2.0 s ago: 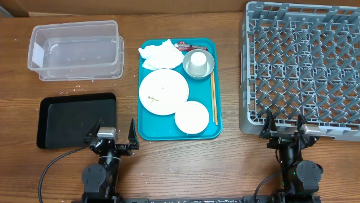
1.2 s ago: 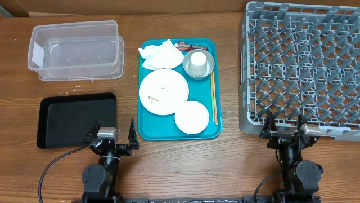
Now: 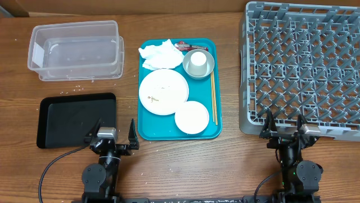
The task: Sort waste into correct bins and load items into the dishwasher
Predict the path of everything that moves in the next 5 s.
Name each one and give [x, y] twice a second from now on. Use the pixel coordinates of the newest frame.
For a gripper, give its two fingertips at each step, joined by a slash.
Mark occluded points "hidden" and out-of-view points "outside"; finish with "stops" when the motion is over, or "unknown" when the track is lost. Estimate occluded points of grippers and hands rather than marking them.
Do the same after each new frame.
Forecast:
robot's left gripper: [102, 119]/[132, 120] [102, 119]/[132, 120] [102, 119]/[132, 120] [106, 115]/[136, 118] [97, 105]/[132, 116] [115, 45]/[146, 52] [140, 38]/[168, 41] [143, 30]/[169, 34] [153, 51]/[170, 54] [151, 51]/[163, 53] [152, 53]/[164, 54]

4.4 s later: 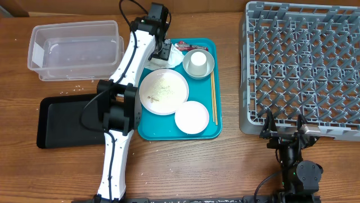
crumpled white napkin: [161, 54] [161, 55] [162, 55] [162, 55] [162, 55] [162, 55] [162, 56] [160, 50] [121, 37] [100, 48] [92, 58]
robot's left gripper: [150, 53]/[164, 55] [152, 51]/[164, 53] [161, 59]/[176, 53] [152, 58]/[168, 46] [156, 54]/[163, 48] [158, 54]/[162, 50] [163, 53]/[163, 53] [159, 43]/[159, 43] [115, 26]/[115, 26] [64, 34]/[74, 16] [97, 34]/[109, 17]

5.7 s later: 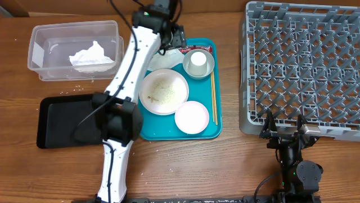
folded white napkin: [165, 58] [165, 58] [165, 58] [162, 53] [130, 41] [82, 49] [69, 52] [65, 53] stops
red snack wrapper: [195, 49] [195, 49] [195, 49] [195, 49] [195, 49] [195, 49] [195, 49] [195, 49] [195, 52] [195, 56] [196, 58]
white cup: [198, 62] [198, 62] [198, 62] [198, 62] [198, 62] [198, 62] [198, 62] [198, 62] [198, 64] [198, 67] [198, 70]
robot's left gripper: [156, 48]/[178, 43] [151, 55]/[172, 56] [159, 62]/[167, 63] [158, 53]/[158, 53] [115, 19]/[115, 19] [59, 35]/[72, 20] [91, 27]/[114, 12] [156, 18]/[176, 16] [184, 36]/[201, 36] [184, 42]/[200, 42] [179, 53]/[195, 53]

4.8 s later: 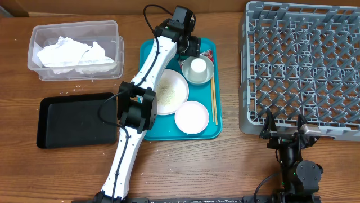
red snack wrapper: [196, 58] [195, 59] [195, 59] [195, 59] [195, 59] [195, 59] [195, 60] [195, 58] [156, 55] [117, 53] [86, 51]
white cup: [198, 68] [199, 71] [200, 73] [200, 73] [200, 73] [200, 73] [201, 75] stops
grey bowl: [198, 70] [199, 72] [200, 73] [200, 73] [200, 73] [200, 73] [200, 76] stops
robot's left gripper: [182, 50]/[198, 51] [169, 52]/[186, 51] [177, 46]/[193, 46] [188, 47]/[204, 53] [191, 48]/[206, 55] [194, 46]/[208, 54] [193, 50]/[207, 58] [194, 51]/[194, 51] [160, 27]/[160, 27] [91, 38]/[91, 38] [69, 53]/[78, 28]

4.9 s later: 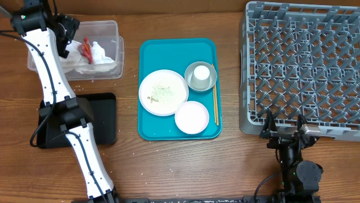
robot's left gripper: [69, 52]/[78, 28] [84, 42]/[96, 20] [102, 28]/[125, 12] [47, 35]/[69, 12] [23, 43]/[47, 18] stops
robot's right gripper: [269, 114]/[298, 116] [269, 114]/[298, 116] [269, 114]/[298, 116] [269, 114]/[298, 116] [272, 111]/[302, 112] [283, 114]/[317, 109] [289, 101]/[331, 92] [236, 42]/[266, 30] [202, 49]/[225, 38] [188, 62]/[211, 58] [194, 76]/[217, 75]

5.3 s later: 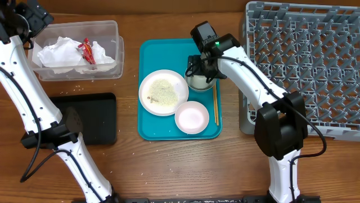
white cup: [201, 76] [201, 76] [201, 76] [209, 52] [308, 35] [332, 61] [325, 73] [325, 74] [325, 74] [325, 74] [322, 72]
robot's right gripper: [193, 74]/[215, 74] [194, 76]/[212, 75] [195, 76]/[211, 75] [209, 43]/[226, 45] [324, 27]/[341, 38] [333, 49]/[348, 61] [327, 48]/[349, 66] [303, 44]/[328, 59] [357, 69]/[358, 69] [337, 76]/[337, 76] [326, 64]/[326, 64]

